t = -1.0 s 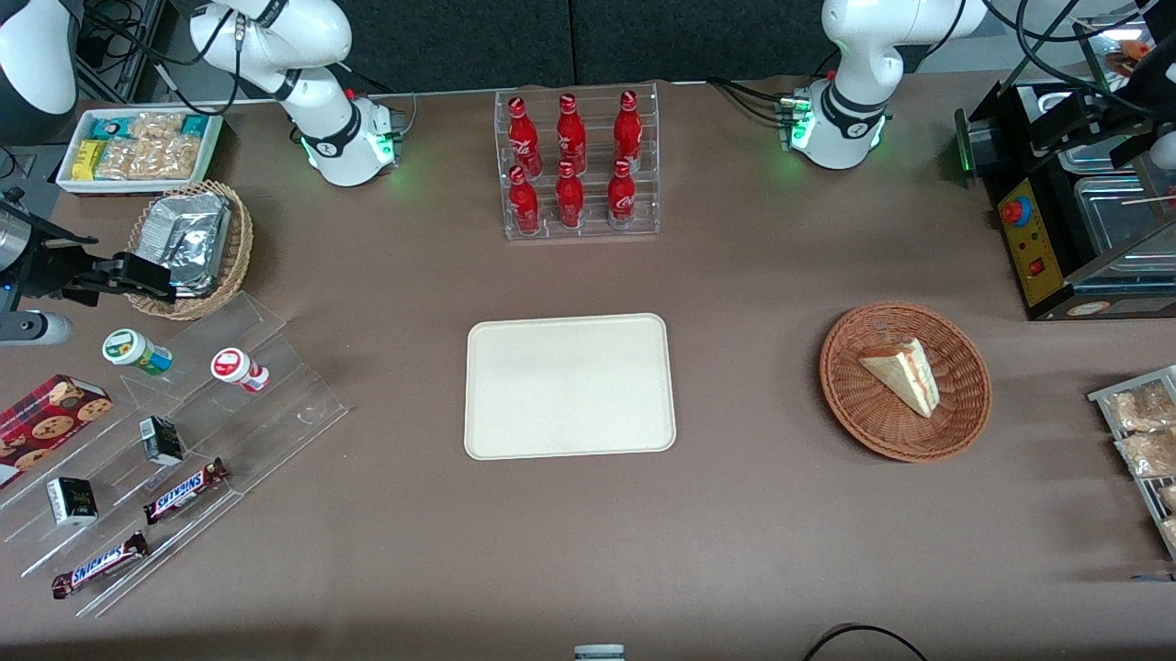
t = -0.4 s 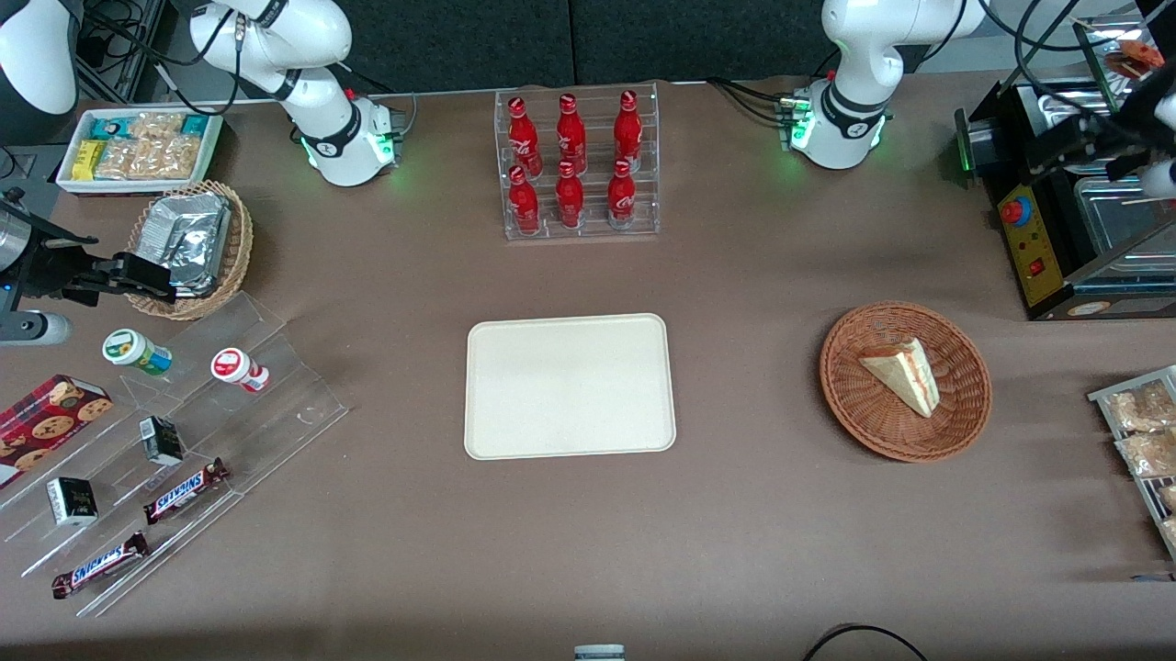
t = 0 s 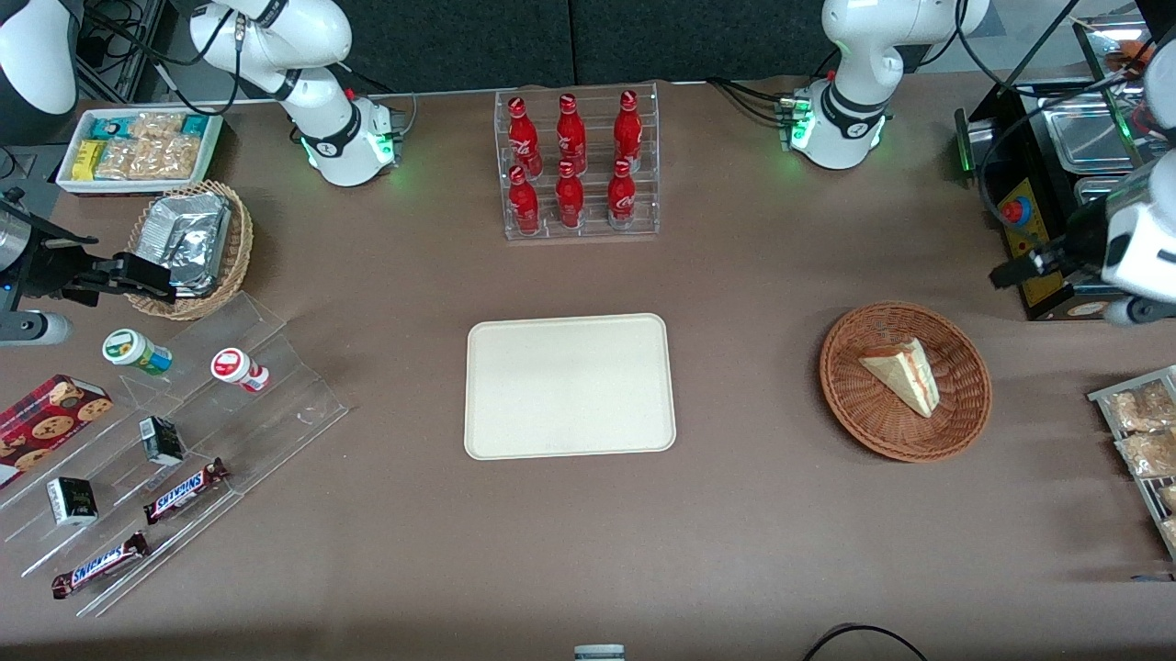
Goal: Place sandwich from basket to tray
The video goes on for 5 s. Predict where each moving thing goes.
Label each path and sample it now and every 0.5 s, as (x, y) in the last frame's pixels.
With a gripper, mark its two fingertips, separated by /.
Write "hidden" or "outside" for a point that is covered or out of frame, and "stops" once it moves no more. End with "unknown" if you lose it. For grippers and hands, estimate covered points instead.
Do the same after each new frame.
triangular sandwich: (904, 375) (904, 375) (904, 375) (904, 375) (904, 375) (904, 377) (891, 381) (867, 358) (776, 340) (679, 339) (637, 356)
gripper: (998, 277)/(1061, 252) (966, 335)/(1003, 295) (932, 356)/(958, 315) (908, 367)/(933, 328) (895, 366)/(917, 329) (893, 367)/(906, 343) (883, 366)/(888, 357) (870, 337)/(879, 328) (773, 302)/(781, 298) (669, 306)/(678, 304) (620, 330)/(628, 328)

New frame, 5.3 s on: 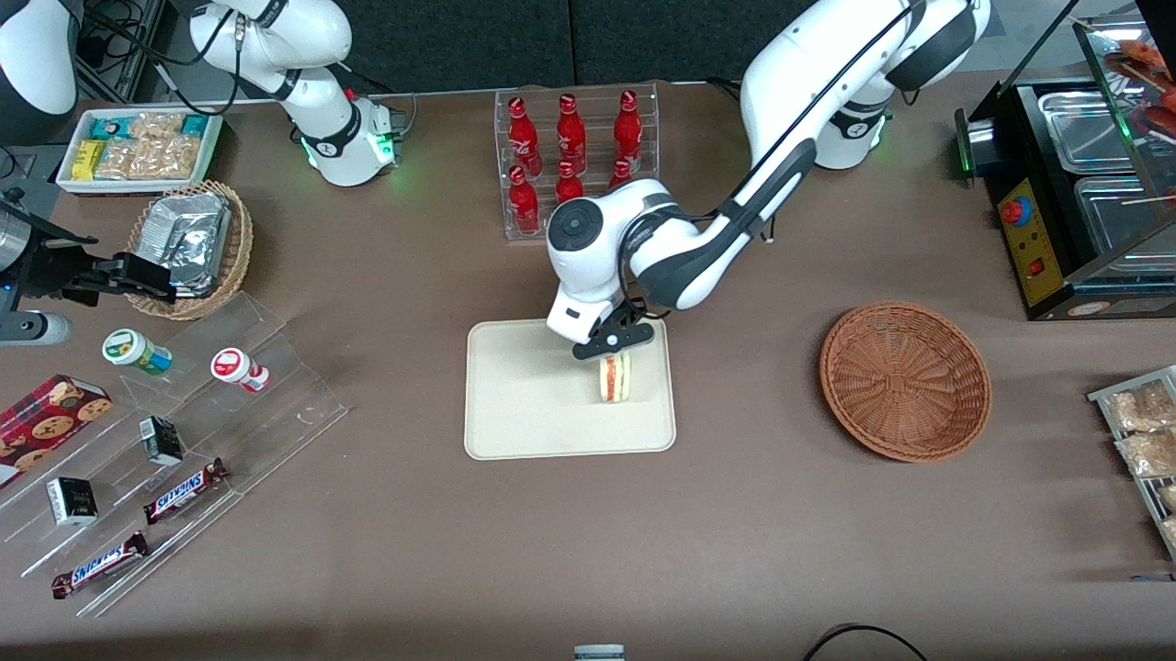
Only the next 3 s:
gripper: (609, 338)/(617, 336) (600, 348)/(609, 345) (584, 359)/(621, 346) (602, 357)/(652, 331) (689, 349)/(744, 314) (803, 292)/(870, 263) (902, 237)/(978, 222)

